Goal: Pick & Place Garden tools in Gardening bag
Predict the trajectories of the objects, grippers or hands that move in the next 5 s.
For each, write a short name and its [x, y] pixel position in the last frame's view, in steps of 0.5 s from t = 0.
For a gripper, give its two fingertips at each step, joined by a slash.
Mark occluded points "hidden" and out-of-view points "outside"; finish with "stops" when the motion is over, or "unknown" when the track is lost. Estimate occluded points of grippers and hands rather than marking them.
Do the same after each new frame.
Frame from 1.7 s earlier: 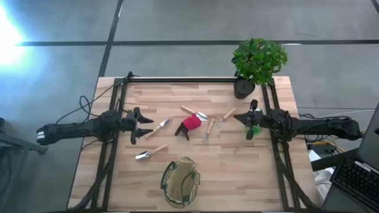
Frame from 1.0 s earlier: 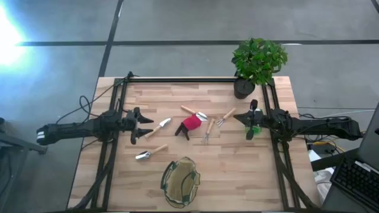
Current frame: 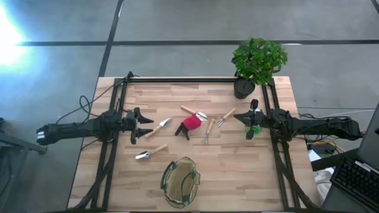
red and black gardening gloves: [189, 125] [189, 125] [189, 125] [189, 125] [189, 125] [189, 125] [189, 125] [189, 124] [188, 122] [187, 120] [187, 117]
robot's right gripper: [233, 116]/[233, 116] [232, 121]/[232, 121] [253, 127]/[253, 127] [232, 122]/[232, 120] [220, 128]/[219, 121] [214, 133]/[212, 127] [198, 129]/[196, 124] [194, 123]/[191, 117] [193, 119]/[193, 119] [194, 118]/[194, 118] [194, 116]/[194, 116]

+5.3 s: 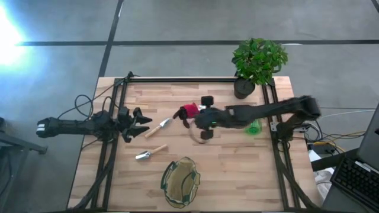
red and black gardening gloves: [186, 114] [213, 131] [223, 151] [224, 157] [208, 173] [190, 185] [187, 189] [186, 187] [183, 181] [180, 176] [181, 167]
khaki gardening bag: [181, 182] [181, 182] [181, 182] [181, 182] [181, 182] [181, 182] [181, 182] [180, 182] [180, 182] [180, 182] [182, 174]
robot's right gripper: [195, 116]/[195, 116] [217, 130]/[217, 130] [225, 150]/[225, 150] [225, 156]/[225, 156] [213, 170]/[212, 170] [194, 183]/[194, 183] [192, 185]/[192, 185] [193, 186]/[193, 186] [187, 183]/[187, 183] [184, 174]/[184, 174] [189, 165]/[189, 165]

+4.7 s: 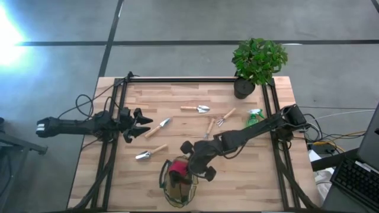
red and black gardening gloves: [178, 173] [183, 163] [187, 152] [192, 142] [190, 141] [189, 141] [189, 141] [190, 141] [192, 143] stops
khaki gardening bag: [179, 182] [184, 169] [189, 156] [193, 144] stops
hand rake with wooden handle: [208, 131] [210, 129] [212, 127] [213, 125] stops
robot's right gripper: [186, 171]/[185, 171] [191, 156]/[191, 156] [196, 146]/[196, 146] [202, 143]/[202, 143] [200, 141]/[200, 141] [200, 140]/[200, 140] [200, 141]/[200, 140] [200, 143]/[199, 138] [199, 143]/[198, 138] [201, 134]/[201, 131] [219, 111]/[220, 109]

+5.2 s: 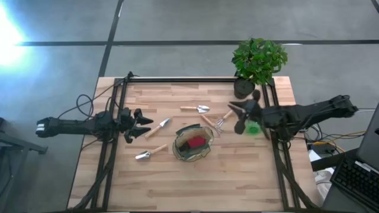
green spray bottle: [254, 123] [254, 123] [254, 123] [254, 123] [254, 123] [253, 123] [252, 124] [251, 124] [248, 132] [246, 139] [245, 141]
robot's right gripper: [229, 104]/[230, 103] [239, 99]/[241, 97] [246, 97]/[248, 96] [253, 100]/[255, 99] [259, 107]/[261, 107] [258, 111]/[258, 111] [260, 114]/[260, 114] [252, 116]/[252, 116] [247, 123]/[247, 123] [245, 131]/[245, 131] [235, 132]/[235, 132]

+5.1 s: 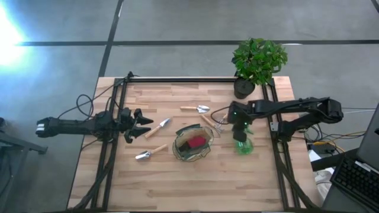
green spray bottle: [245, 141] [245, 141] [245, 141] [245, 141] [245, 141] [244, 141] [243, 142] [244, 143] [244, 141] [242, 135] [237, 129]
robot's right gripper: [232, 131]/[232, 131] [234, 127]/[234, 126] [235, 130]/[235, 123] [236, 132]/[236, 126] [236, 133]/[237, 128] [237, 133]/[237, 129] [237, 131]/[237, 131] [239, 132]/[239, 132] [238, 130]/[238, 130] [236, 123]/[236, 123] [229, 116]/[229, 116]

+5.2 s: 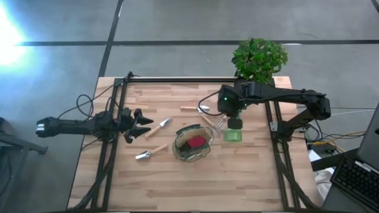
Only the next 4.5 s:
green spray bottle: [233, 126] [222, 128] [210, 131] [198, 135] [188, 136] [186, 136] [189, 135] [196, 133] [202, 130] [203, 130]
robot's right gripper: [225, 114]/[225, 114] [214, 116]/[214, 116] [202, 117]/[202, 117] [190, 122]/[190, 122] [181, 124]/[181, 124] [183, 126]/[183, 126] [188, 131]/[188, 131] [197, 125]/[197, 125] [201, 125]/[201, 125] [201, 125]/[201, 125]

